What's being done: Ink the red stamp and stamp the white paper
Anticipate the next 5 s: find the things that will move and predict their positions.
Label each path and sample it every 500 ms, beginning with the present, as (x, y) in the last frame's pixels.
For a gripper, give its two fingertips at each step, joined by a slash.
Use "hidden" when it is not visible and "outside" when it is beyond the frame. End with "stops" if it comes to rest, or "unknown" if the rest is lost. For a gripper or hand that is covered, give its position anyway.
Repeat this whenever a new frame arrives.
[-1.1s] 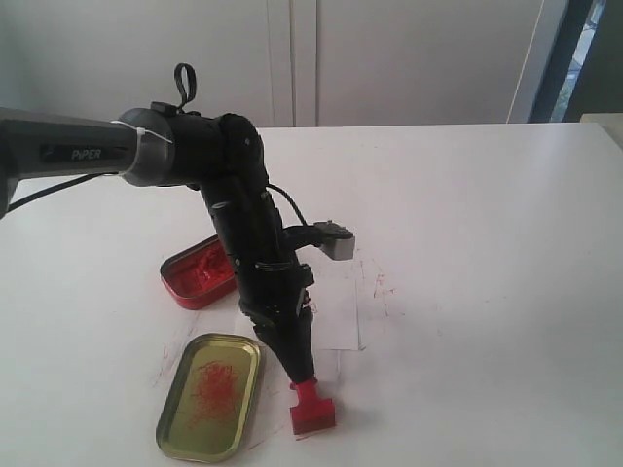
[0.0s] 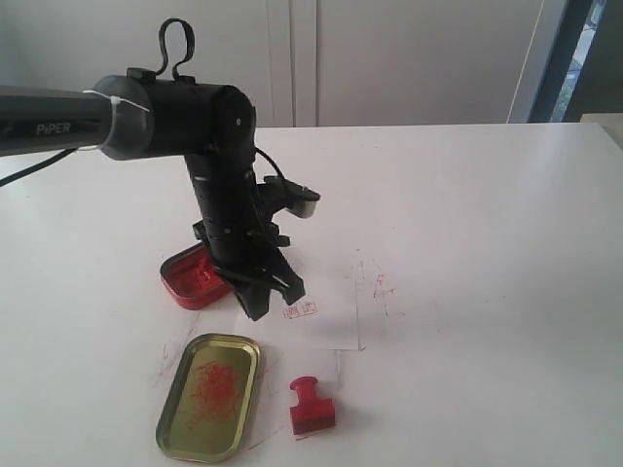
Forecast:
robot's left gripper: (278, 302)/(281, 304) (248, 266)/(251, 267) (230, 244)/(233, 245) (224, 238)/(227, 239) (188, 223)/(191, 224) (172, 208)/(176, 208) (141, 210)/(145, 210) (93, 215)/(97, 216) (57, 224)/(62, 225) (58, 223)/(62, 224) outside

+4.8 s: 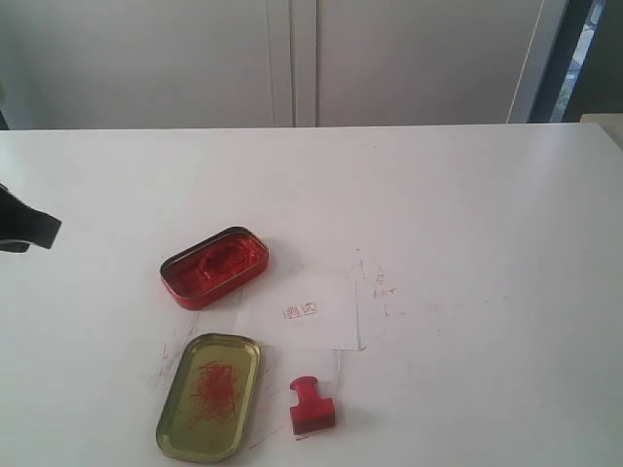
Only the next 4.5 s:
robot's left gripper: (42, 215)/(47, 216) outside outside outside outside outside outside stops

